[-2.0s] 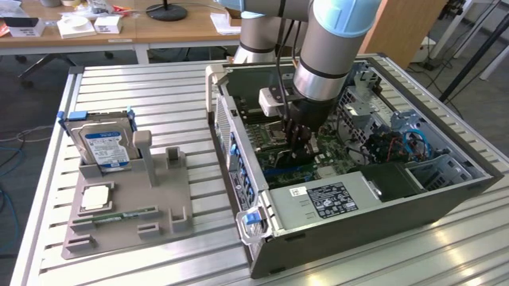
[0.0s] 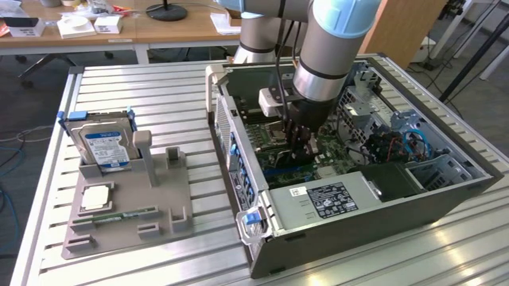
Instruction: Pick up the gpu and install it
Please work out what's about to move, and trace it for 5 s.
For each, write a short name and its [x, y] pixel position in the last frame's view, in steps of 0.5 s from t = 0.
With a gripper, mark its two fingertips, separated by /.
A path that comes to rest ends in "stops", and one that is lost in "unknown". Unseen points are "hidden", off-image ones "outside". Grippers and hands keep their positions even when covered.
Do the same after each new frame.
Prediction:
gripper: [296, 156]/[298, 162] [295, 156]/[298, 162] [295, 156]/[298, 162] [295, 156]/[298, 163] [295, 156]/[298, 163] [295, 155]/[299, 164] [296, 153]/[300, 162] [297, 149]/[301, 158] [299, 144]/[303, 153] [301, 138]/[305, 147] [303, 132]/[308, 141]

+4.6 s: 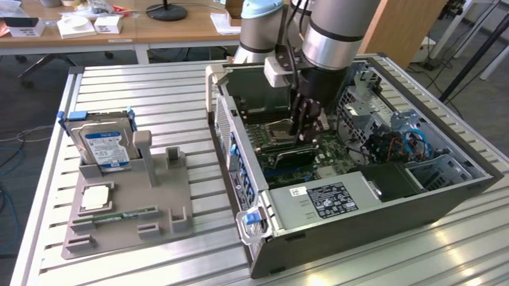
gripper: [301, 136]/[306, 146] [303, 131]/[308, 140] [305, 126]/[310, 135] [305, 125]/[310, 134] [305, 125]/[310, 134] [305, 125]/[310, 134] [306, 127]/[309, 132] [308, 129]/[308, 129] [308, 129]/[308, 130] [307, 133]/[307, 133] [305, 136]/[305, 136]

